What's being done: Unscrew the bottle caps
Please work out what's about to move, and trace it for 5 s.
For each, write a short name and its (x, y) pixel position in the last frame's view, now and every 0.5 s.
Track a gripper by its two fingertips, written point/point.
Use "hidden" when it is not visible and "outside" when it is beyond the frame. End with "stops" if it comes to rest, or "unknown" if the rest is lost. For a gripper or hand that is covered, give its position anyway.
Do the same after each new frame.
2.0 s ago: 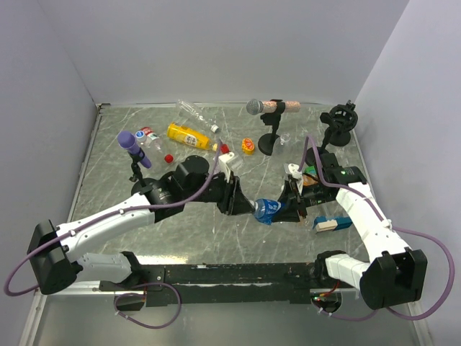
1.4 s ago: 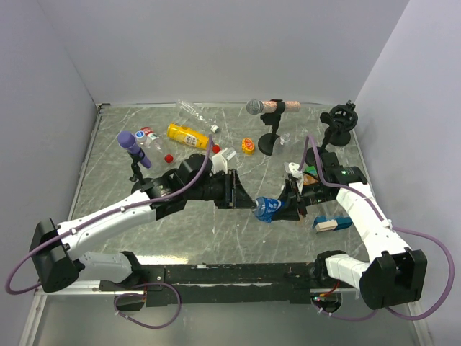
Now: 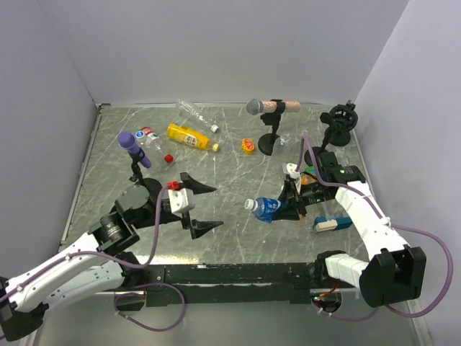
robot's left gripper: (216, 190)/(223, 220) (246, 190)/(245, 216) (251, 201)/(250, 212) (250, 203)/(251, 210) (248, 204)/(252, 205) (243, 201)/(255, 202) (231, 191)/(240, 213) (248, 191)/(247, 220) (251, 196)/(249, 215) (251, 202)/(250, 209) (249, 203)/(251, 208)

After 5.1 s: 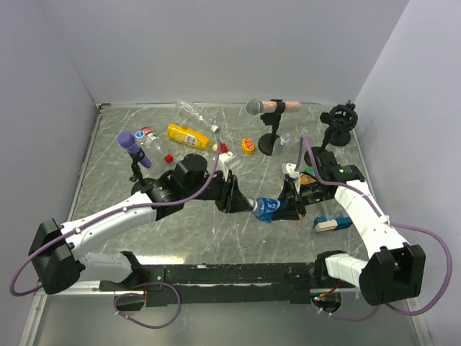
robot's left gripper: (249, 204)/(252, 208) (249, 206)/(253, 206) (242, 201)/(257, 205) (227, 186)/(237, 211) (244, 193)/(244, 219) (251, 198)/(250, 211) (251, 204)/(250, 208) (250, 205)/(252, 208) (248, 205)/(252, 205) (242, 198)/(255, 203) (218, 189)/(227, 216)

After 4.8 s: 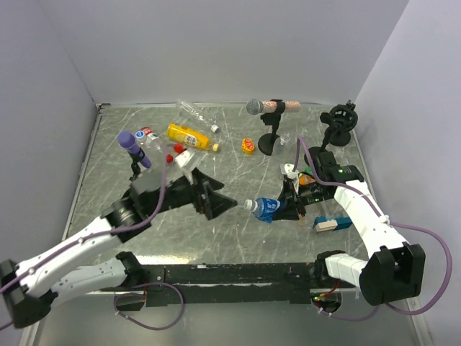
robot's left gripper: (224, 185)/(236, 201) (226, 191)/(230, 222) (245, 193)/(243, 221) (252, 201)/(251, 212) (251, 202)/(251, 211) (251, 207)/(255, 210) (250, 207)/(254, 207) (239, 195)/(253, 202) (236, 194)/(237, 224) (247, 195)/(246, 217) (248, 199)/(248, 211)

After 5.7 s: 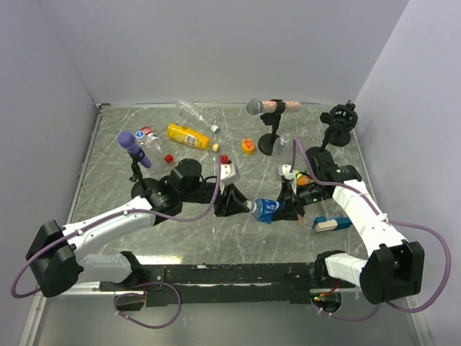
blue-labelled clear bottle: (269, 210) (274, 206) (282, 198) (290, 191) (290, 190) (295, 183) (294, 184) (290, 194) stops
white bottle cap: (249, 206) hidden hidden hidden (282, 213) stops
robot's left gripper: (248, 203)/(249, 209) (239, 202)/(243, 203) (235, 219)/(239, 220) (270, 212)/(276, 213) (278, 213)/(284, 213) (264, 206)/(280, 208) (244, 195)/(257, 212) (264, 190)/(273, 212) (272, 180)/(279, 194) (271, 184)/(280, 197) (274, 184)/(279, 192)
robot's right gripper: (271, 219)/(270, 211) (271, 219)/(270, 212) (279, 206)/(279, 198) (288, 199)/(289, 191) (288, 199)/(289, 191) (291, 195)/(293, 187) (294, 191)/(296, 184) (286, 205)/(287, 198) stops

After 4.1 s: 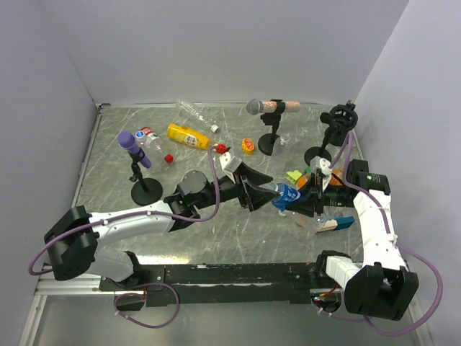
blue-labelled clear bottle: (288, 197) (288, 197) (288, 197) (288, 197) (289, 191) (288, 194) (288, 196) (290, 195) (321, 165) (346, 155) hidden
robot's left gripper: (273, 180)/(279, 194) (272, 183)/(280, 196) (274, 184)/(278, 191) (275, 188)/(277, 191) (278, 180)/(280, 185) (285, 186)/(288, 191) (286, 185)/(288, 191) (261, 164)/(275, 186) (193, 163)/(213, 185) (189, 180)/(209, 200) (188, 182)/(208, 202)
robot's right gripper: (285, 207)/(286, 199) (285, 206)/(286, 198) (285, 205)/(286, 198) (285, 205)/(286, 198) (286, 207)/(289, 184) (283, 205)/(286, 183) (281, 203)/(283, 192) (283, 201)/(286, 190) (312, 167)/(322, 159) (353, 161)/(368, 159) (363, 171)/(376, 171)

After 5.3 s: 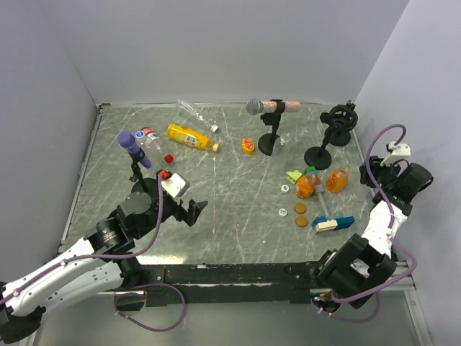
robot's left gripper: (186, 181)/(206, 201) (187, 181)/(207, 200) (187, 181)/(207, 200) (187, 181)/(207, 200) (183, 179)/(204, 197) (179, 169)/(201, 181) (168, 167)/(190, 177) (166, 171)/(188, 179) (170, 171)/(192, 178) stops
robot's right gripper: (362, 167)/(375, 167) (358, 170)/(370, 171) (355, 171)/(376, 172) (362, 165)/(390, 166) (355, 155)/(383, 149) (295, 170)/(312, 152) (299, 161)/(322, 153) (296, 166)/(318, 161) (292, 173)/(313, 165) stops

